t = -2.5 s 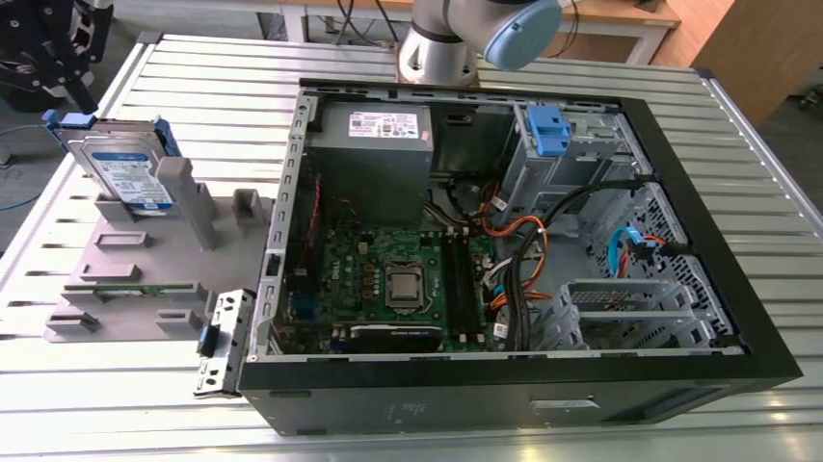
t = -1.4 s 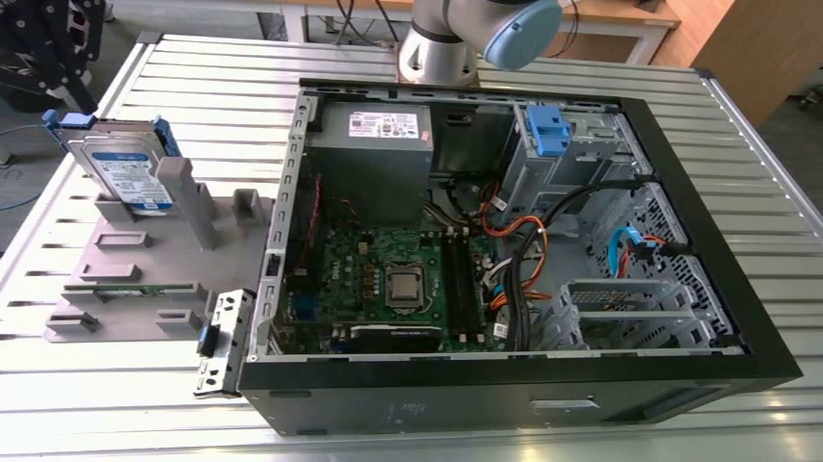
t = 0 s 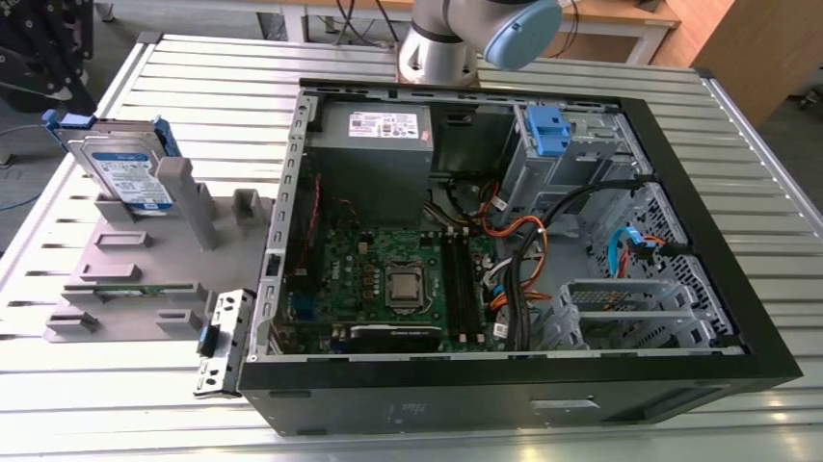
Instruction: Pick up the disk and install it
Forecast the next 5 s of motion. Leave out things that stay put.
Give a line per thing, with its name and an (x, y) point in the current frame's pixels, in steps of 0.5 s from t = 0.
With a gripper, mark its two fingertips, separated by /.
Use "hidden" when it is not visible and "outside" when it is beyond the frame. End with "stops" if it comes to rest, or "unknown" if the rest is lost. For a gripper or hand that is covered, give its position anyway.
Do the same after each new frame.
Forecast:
gripper: (87, 112)/(86, 112) (87, 113)/(87, 113) (90, 113)/(89, 113) (92, 113)/(91, 113) (92, 113)/(92, 113) (94, 114)/(93, 114) (97, 117)/(97, 118) stops

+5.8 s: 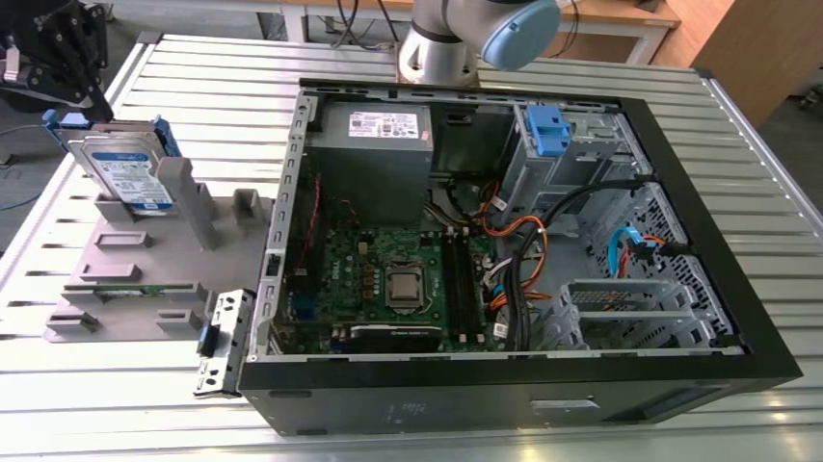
gripper: (104, 119)/(103, 119) (104, 119)/(103, 119) (107, 114)/(100, 124) (111, 108)/(96, 129) (113, 102)/(91, 133) (115, 101)/(90, 135) (115, 105)/(93, 139) (117, 111)/(97, 145) (120, 117)/(102, 152) (122, 123)/(105, 157) (123, 124)/(106, 159)

